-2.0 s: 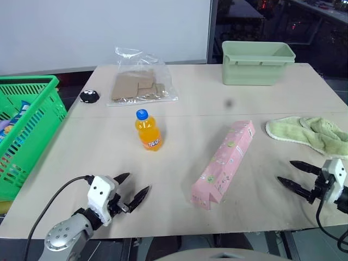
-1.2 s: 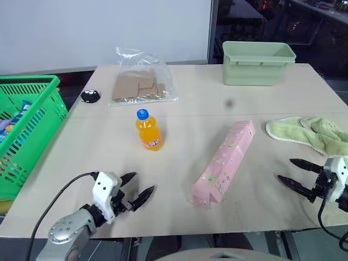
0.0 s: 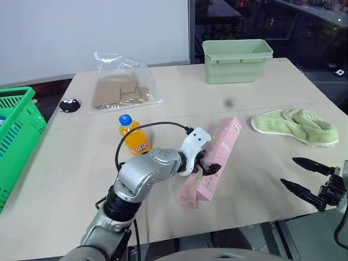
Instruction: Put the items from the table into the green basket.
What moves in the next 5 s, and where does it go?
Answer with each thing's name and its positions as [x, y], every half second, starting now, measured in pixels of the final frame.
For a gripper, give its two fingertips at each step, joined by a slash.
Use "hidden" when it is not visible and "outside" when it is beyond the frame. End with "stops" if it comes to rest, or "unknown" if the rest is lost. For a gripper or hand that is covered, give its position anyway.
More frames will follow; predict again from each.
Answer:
long pink carton: [213, 160] [213, 160] [217, 118] [221, 77] [189, 30] hidden hidden [14, 52] [24, 57] [66, 53] [36, 58]
orange soda bottle: [134, 136] [133, 137] [134, 137] [134, 136] [136, 134] [149, 131] [165, 126] [176, 124] [176, 124] [173, 125] [172, 125]
left gripper: [209, 151]/[221, 166] [209, 154]/[221, 165] [207, 118]/[221, 128] [206, 82]/[221, 90] [175, 23]/[193, 23] outside [14, 16]/[35, 14] [3, 46]/[24, 42] [16, 58]/[37, 53] [58, 55]/[77, 51] [28, 63]/[47, 55]
right gripper: [292, 158]/[280, 179] [293, 159]/[281, 179] [294, 142]/[282, 161] [296, 125]/[283, 143] [296, 105]/[283, 124] [281, 83]/[272, 105] [253, 71]/[252, 96] [243, 76]/[243, 99] [242, 76]/[242, 99] [242, 78]/[241, 102] [241, 79]/[240, 103]

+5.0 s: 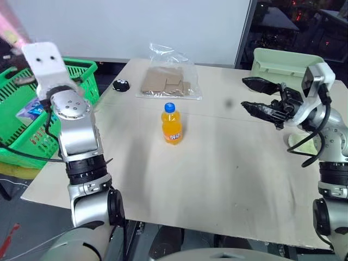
long pink carton: [36, 58] [4, 90] [7, 91] hidden [8, 111] [11, 115] hidden [36, 114] [34, 117] [32, 120] [27, 122]
orange soda bottle: [172, 125] [175, 124] [175, 124] [173, 125] [172, 125] [171, 125] [171, 125] [168, 126] [167, 127] [164, 127] [162, 128]
left gripper: [28, 63]/[47, 55] [0, 79]/[10, 72] [0, 83]/[12, 76] outside [0, 90]/[14, 82] [0, 73]/[24, 65] [18, 58]/[53, 52] [70, 62]/[109, 61] [114, 95]/[143, 102] [132, 124]/[156, 134] [137, 117]/[158, 129]
right gripper: [241, 79]/[240, 103] [241, 78]/[240, 102] [241, 78]/[240, 102] [242, 78]/[241, 102] [244, 78]/[243, 102] [245, 79]/[244, 103] [247, 79]/[245, 103] [251, 81]/[248, 105] [255, 83]/[251, 106] [254, 86]/[251, 109] [254, 95]/[250, 117]

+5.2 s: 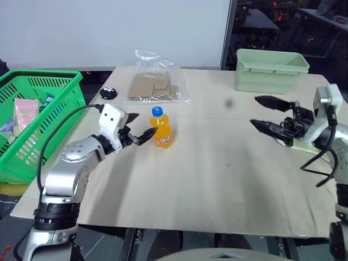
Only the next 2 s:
long pink carton: [24, 123] [18, 127] [15, 127] [19, 123] [28, 119]
orange soda bottle: [161, 128] [158, 129] [142, 111] [55, 89] [21, 122]
left gripper: [139, 114]/[158, 127] [150, 119]/[167, 132] [137, 103]/[155, 112] [51, 78]/[60, 76] [0, 89]/[11, 79]
right gripper: [254, 98]/[250, 121] [253, 118]/[249, 142] [253, 109]/[250, 134] [245, 94]/[243, 121] [238, 88]/[236, 116]

